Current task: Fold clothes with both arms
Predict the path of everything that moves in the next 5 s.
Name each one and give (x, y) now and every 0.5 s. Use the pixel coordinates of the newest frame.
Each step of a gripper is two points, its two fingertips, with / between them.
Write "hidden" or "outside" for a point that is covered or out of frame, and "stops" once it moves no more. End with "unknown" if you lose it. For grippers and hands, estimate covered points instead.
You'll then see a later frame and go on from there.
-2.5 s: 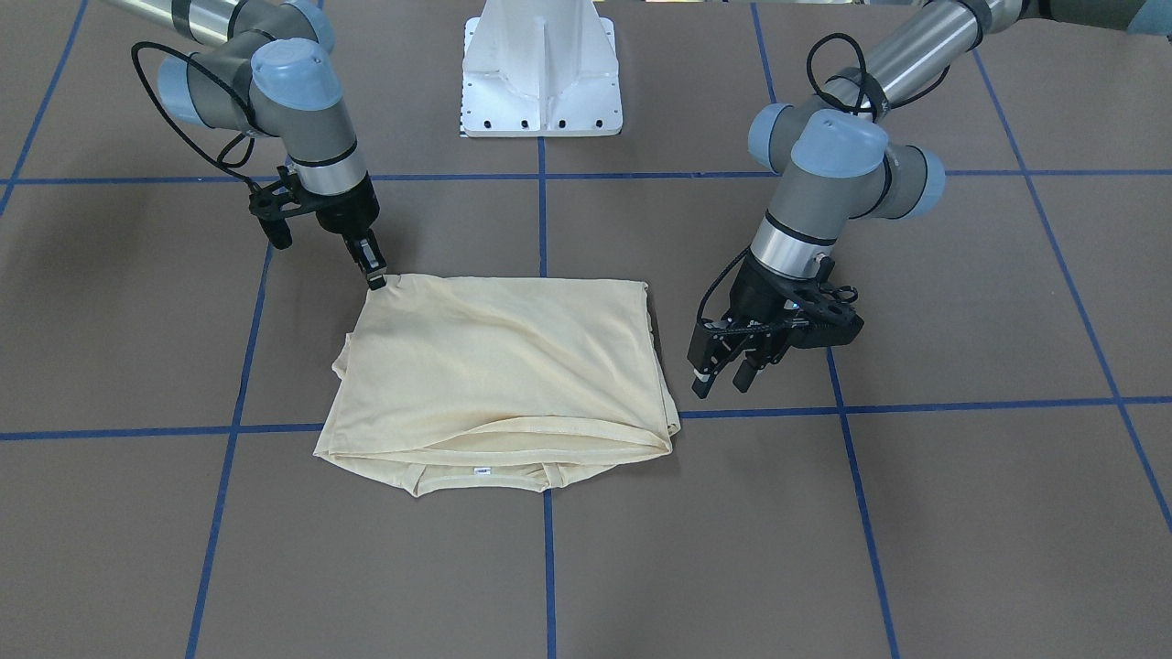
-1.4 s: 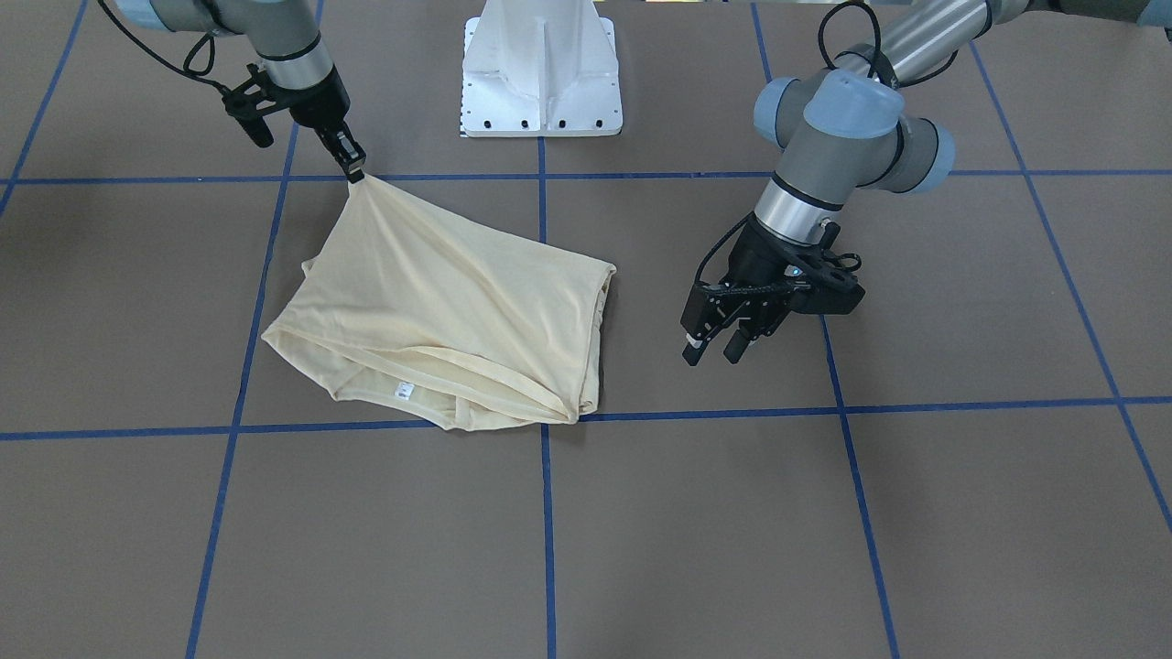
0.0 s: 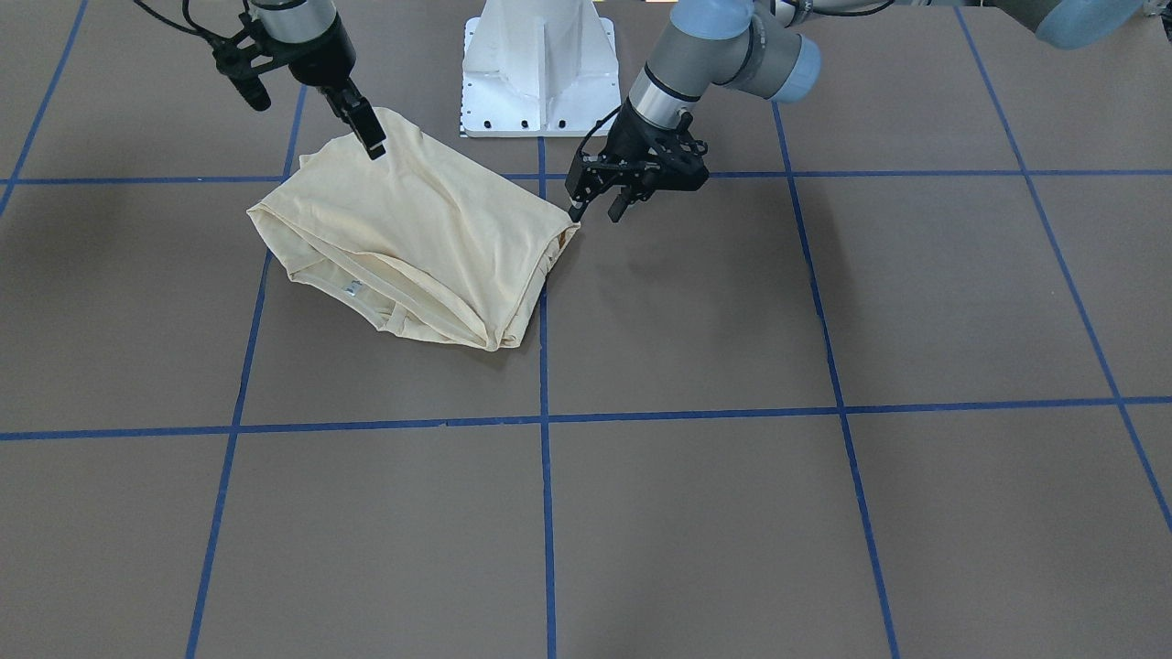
cream T-shirt: (414, 240) (414, 240) (414, 240) (427, 247) (457, 264) (483, 285) (504, 309) (526, 334) stops
robot's left gripper: (609, 220)/(573, 220) (594, 217)/(559, 216) (584, 224)/(554, 223) (571, 226)/(565, 226) (589, 262)/(588, 262) (630, 394)/(628, 394) (660, 465)/(630, 464) (696, 398)/(650, 391) stops
robot's right gripper: (377, 160)/(344, 121) (353, 232)/(317, 191) (347, 238)/(310, 197) (345, 239)/(308, 197) (342, 239)/(306, 197) (348, 241)/(311, 200) (406, 250)/(366, 211) (461, 228)/(425, 193) (478, 211)/(445, 178) (469, 224)/(443, 190) (467, 219)/(444, 189)

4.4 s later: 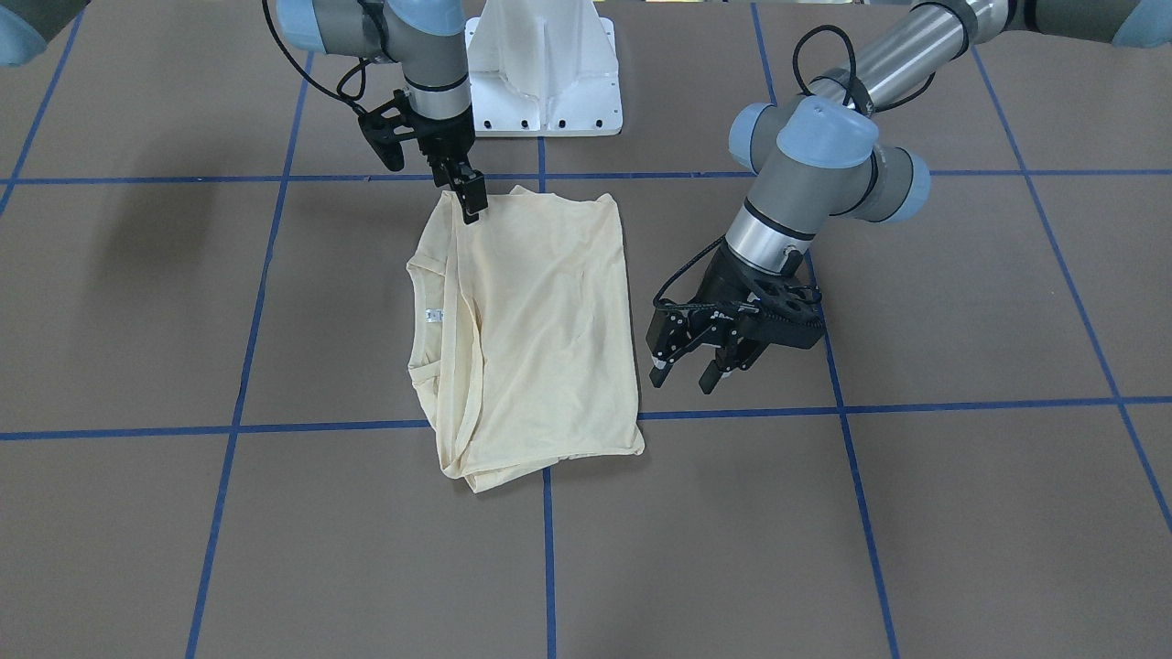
robot's right gripper: (471, 222)/(443, 187) (468, 220)/(444, 189) (464, 217)/(445, 193) (456, 206)/(455, 204) (455, 196)/(455, 196) (447, 194)/(447, 193) (450, 197)/(443, 189) (457, 202)/(436, 176) (455, 206)/(436, 183) (448, 201)/(445, 196) (447, 196)/(446, 196)

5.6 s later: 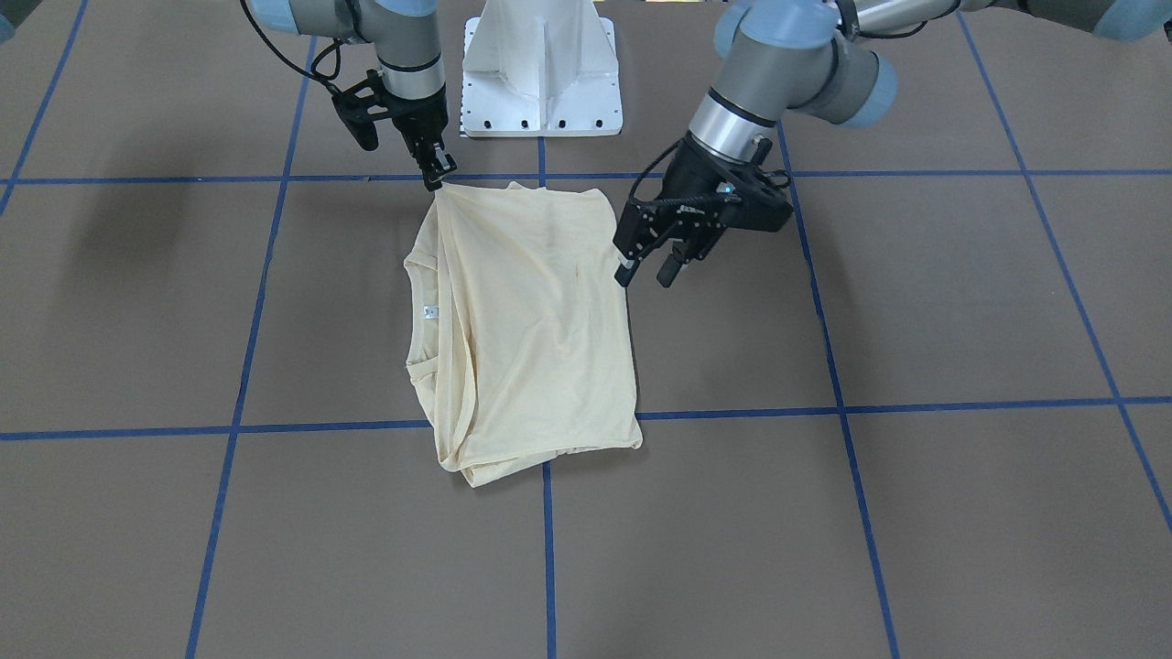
robot's left gripper: (661, 287)/(622, 286) (643, 242)/(604, 243) (646, 241)/(607, 242) (647, 239)/(608, 241) (646, 238)/(607, 240) (646, 238)/(606, 240) (645, 237)/(605, 239) (646, 237)/(606, 239) (648, 236)/(609, 238) (646, 235)/(607, 237) (617, 201)/(585, 205)
robot's right gripper: (434, 189)/(434, 189) (438, 188)/(437, 186) (447, 200)/(427, 175) (456, 203)/(435, 175) (461, 206)/(442, 181) (457, 212)/(438, 190) (456, 209)/(437, 187) (452, 212)/(437, 193) (447, 204)/(444, 200) (446, 200)/(445, 199) (441, 192)/(440, 190)

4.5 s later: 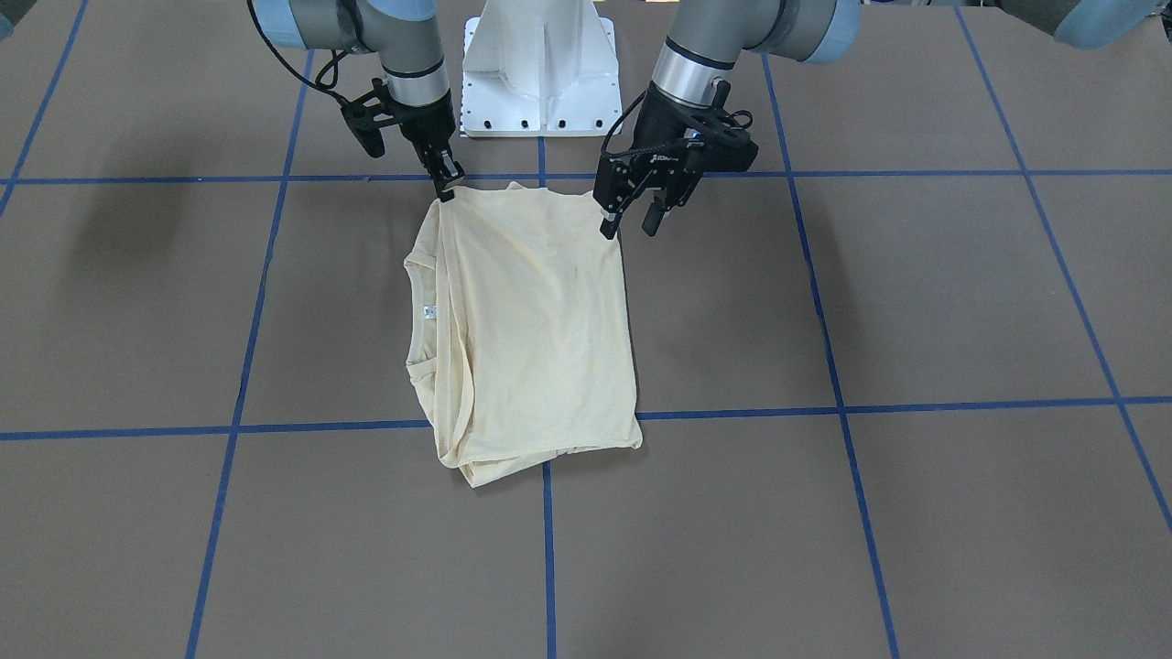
cream T-shirt: (526, 329) (523, 325) (522, 322) (522, 322) (522, 322) (522, 322) (522, 320) (519, 288) (517, 261) (520, 288) (524, 316)
robot's left gripper: (645, 234)/(606, 236) (617, 200)/(585, 204) (622, 193)/(591, 200) (612, 187)/(585, 193) (606, 189)/(582, 194) (604, 192)/(585, 196) (595, 194)/(590, 195) (589, 147)/(588, 147) (595, 124)/(594, 124) (616, 208)/(615, 208) (631, 312)/(630, 312)
robot's right gripper: (446, 200)/(445, 199) (441, 191)/(440, 190) (441, 189)/(440, 188) (441, 189)/(440, 187) (440, 189)/(439, 187) (440, 189)/(439, 187) (440, 188)/(439, 187) (441, 172)/(440, 171) (425, 122)/(424, 121) (423, 209)/(422, 207) (440, 330)/(439, 328)

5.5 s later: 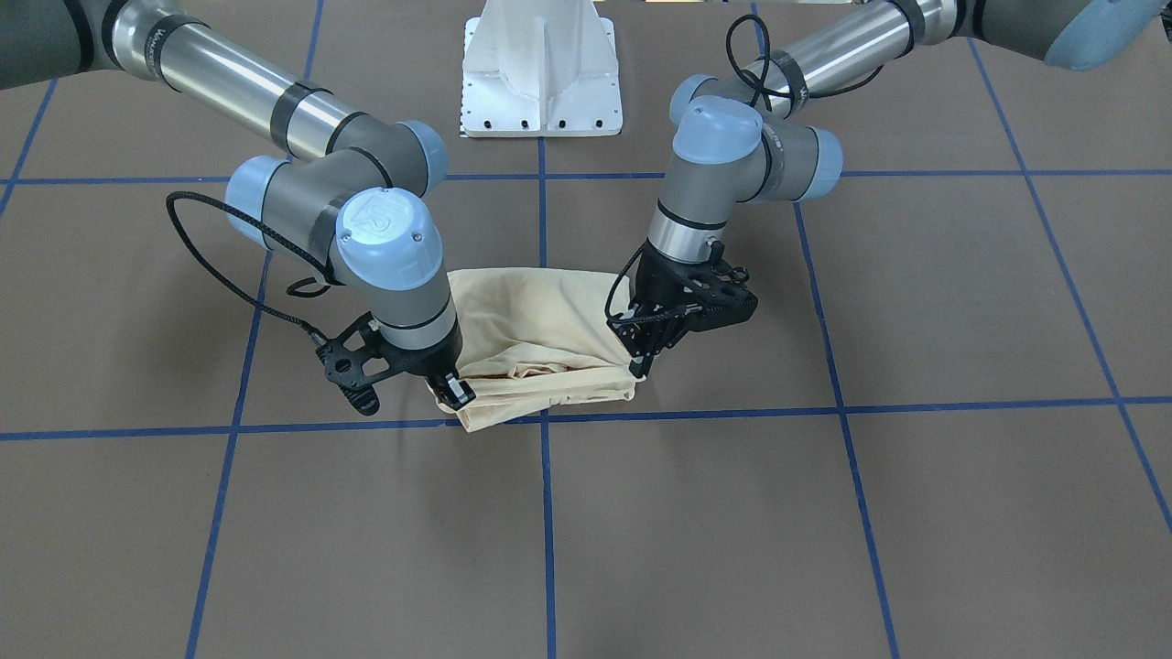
robot's left gripper: (638, 375)/(637, 375) (698, 400)/(655, 409) (766, 381)/(699, 378) (887, 355)/(816, 335) (1053, 312)/(975, 284) (1144, 269)/(1067, 238) (1167, 253)/(1091, 225) outside/(1121, 225) outside/(1164, 226) outside outside
robot's right gripper: (446, 397)/(444, 395) (418, 468)/(397, 446) (327, 506)/(271, 460) (161, 484)/(92, 453) outside outside outside outside outside outside outside

